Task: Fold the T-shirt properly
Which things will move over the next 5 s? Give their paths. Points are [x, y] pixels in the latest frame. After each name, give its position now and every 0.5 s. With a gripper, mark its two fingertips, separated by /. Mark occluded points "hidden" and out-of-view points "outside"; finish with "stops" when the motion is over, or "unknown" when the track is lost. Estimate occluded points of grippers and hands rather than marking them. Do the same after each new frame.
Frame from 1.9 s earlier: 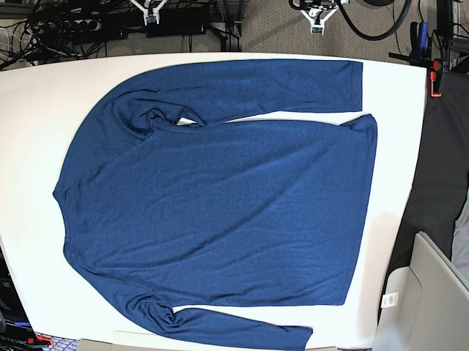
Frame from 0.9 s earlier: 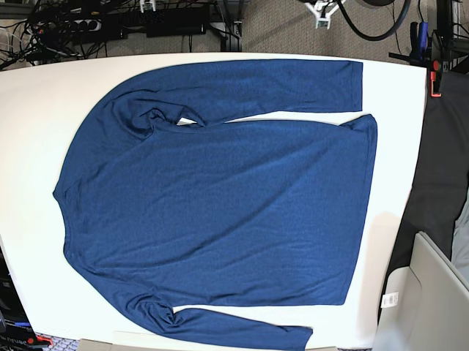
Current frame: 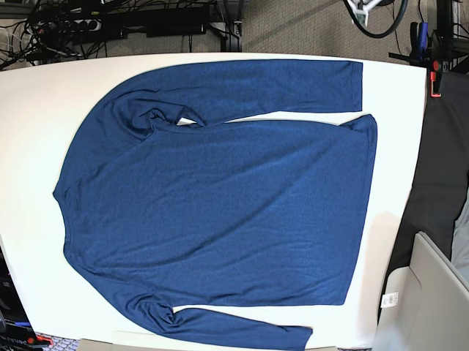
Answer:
blue long-sleeved T-shirt: [215, 195] [215, 195] [215, 195] [215, 195] [215, 195] [215, 195] [215, 195] [215, 195] [215, 195] [215, 195] [208, 186]
robot's left gripper: [353, 9]/[353, 9] [349, 38]/[348, 38] [350, 63]/[349, 63] [359, 93]/[343, 91] [366, 83]/[349, 84] [339, 82]/[326, 80] [329, 78]/[328, 78] [329, 77]/[328, 77] [329, 77]/[328, 77] [329, 77]/[328, 76] [335, 61]/[334, 61]
robot's right gripper: outside [108, 16]/[107, 16] [85, 43]/[84, 43] [88, 72]/[74, 75] [59, 91]/[46, 89] [60, 89]/[47, 88] [68, 93]/[53, 90] [93, 100]/[77, 92] [93, 122]/[80, 113] [106, 139]/[99, 133] [93, 99]/[93, 99]

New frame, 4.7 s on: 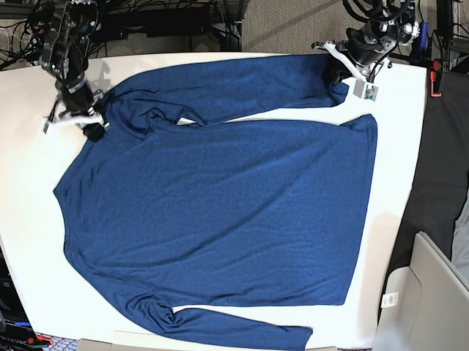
blue long-sleeved T-shirt: [215, 195] [204, 181] [201, 189] [201, 193] [202, 196] [202, 196] [202, 195] [203, 189] [205, 182] [207, 188] [209, 203]
robot's left gripper: [329, 75]/[328, 75] [339, 60]/[338, 59] [344, 126]/[343, 125] [360, 152]/[359, 151] [360, 133]/[349, 132] [375, 116]/[358, 115] [362, 118]/[347, 120] [356, 116]/[355, 116] [362, 76]/[361, 75] [378, 124]/[377, 124] [370, 166]/[369, 166]
robot's right gripper: [105, 130]/[104, 129] [87, 89]/[87, 88] [86, 100]/[85, 99] [90, 105]/[90, 105] [91, 105]/[90, 104] [91, 105]/[90, 104] [90, 105]/[90, 104] [84, 103]/[84, 102] [80, 84]/[79, 83] [64, 127]/[63, 126] [76, 170]/[76, 170]

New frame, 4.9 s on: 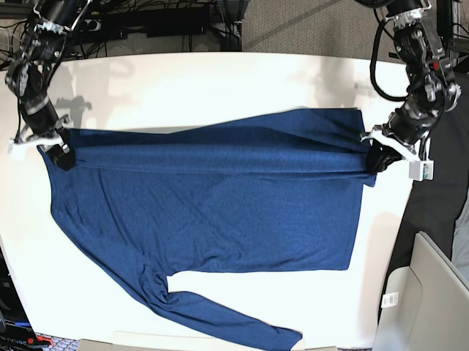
blue long-sleeved T-shirt: [209, 203] [209, 203] [209, 203] [209, 203] [208, 203] [207, 203] [209, 194] [206, 170] [202, 156] [198, 148] [198, 148]
robot's left gripper: [372, 166]/[371, 166] [372, 150]/[365, 152] [380, 122]/[371, 124] [358, 124]/[349, 126] [336, 130]/[334, 131] [335, 129]/[334, 130] [344, 123]/[343, 123] [359, 93]/[358, 93] [368, 73]/[367, 73] [374, 78]/[365, 78] [386, 96]/[377, 96]
robot's right gripper: [74, 165]/[73, 165] [81, 159]/[79, 157] [60, 147]/[56, 141] [46, 137]/[41, 131] [46, 134]/[41, 127] [54, 155]/[50, 147] [61, 145]/[60, 144] [55, 108]/[54, 108] [39, 93]/[38, 92] [36, 96]/[35, 95] [17, 93]/[16, 88]

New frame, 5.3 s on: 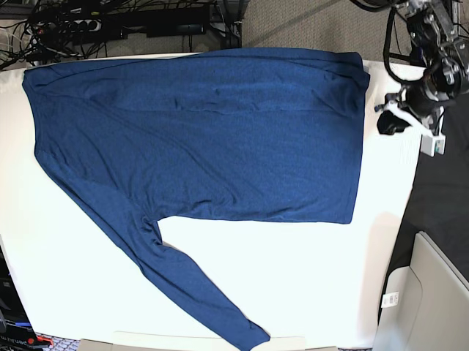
robot's left gripper: [389, 129]/[380, 129] [366, 182]/[358, 184] [351, 205]/[339, 208] [344, 211]/[333, 216] [350, 213]/[339, 217] [352, 208]/[341, 212] [328, 205]/[319, 208] [327, 210]/[326, 210] [322, 196]/[320, 196] [320, 183]/[319, 183] [319, 184]/[318, 184]
robot's right gripper: outside [41, 172]/[36, 169] [61, 218]/[55, 215] [66, 217]/[53, 210] [68, 213]/[55, 206] [69, 213]/[56, 206] [68, 213]/[56, 206] [69, 212]/[56, 205] [86, 204]/[70, 199] [79, 196]/[63, 193] [87, 196]/[75, 194]

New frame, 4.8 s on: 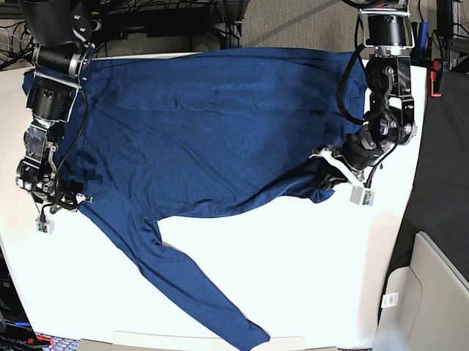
blue long-sleeved T-shirt: [195, 146] [195, 146] [194, 143] [194, 140] [193, 137] [187, 127] [182, 119] [182, 118] [181, 116] stops
robot's left gripper: [319, 184]/[318, 184] [319, 184]/[318, 184] [319, 184]/[318, 184] [319, 184]/[318, 184] [329, 179]/[327, 179] [340, 148]/[338, 148] [338, 129]/[337, 129] [341, 124]/[339, 124] [343, 118]/[342, 118] [354, 112]/[341, 110] [363, 118]/[349, 117]
robot's right gripper: [82, 196]/[67, 192] [89, 201]/[77, 199] [91, 197]/[79, 195] [84, 191]/[83, 190] [75, 171]/[74, 171] [49, 136]/[49, 136] [52, 127]/[51, 127] [49, 121]/[49, 121] [42, 116]/[41, 116] [41, 120]/[40, 120] [43, 123]/[42, 123]

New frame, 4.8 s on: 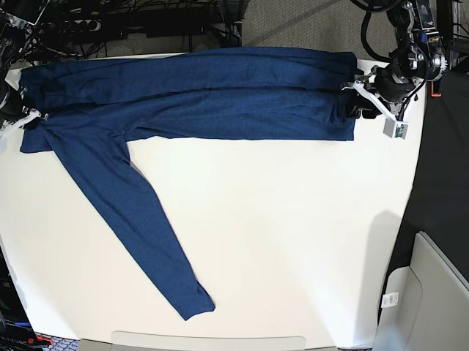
blue long-sleeved T-shirt: [177, 116] [177, 116] [177, 116] [177, 116] [177, 116] [177, 116] [177, 116] [178, 116] [178, 115] [181, 112] [184, 108]
robot's left gripper: [363, 114]/[349, 113] [362, 118]/[348, 117] [357, 117]/[343, 116] [357, 117]/[343, 116] [357, 117]/[343, 116] [354, 117]/[340, 115] stops
robot's right gripper: [38, 121]/[37, 120] [50, 123]/[49, 123] [48, 129]/[47, 129] [52, 122]/[51, 122] [66, 135]/[41, 130] [77, 198]/[57, 189] [100, 205]/[81, 200] [106, 193]/[87, 191] [106, 186]/[105, 186] [128, 167]/[127, 167] [140, 107]/[139, 108]

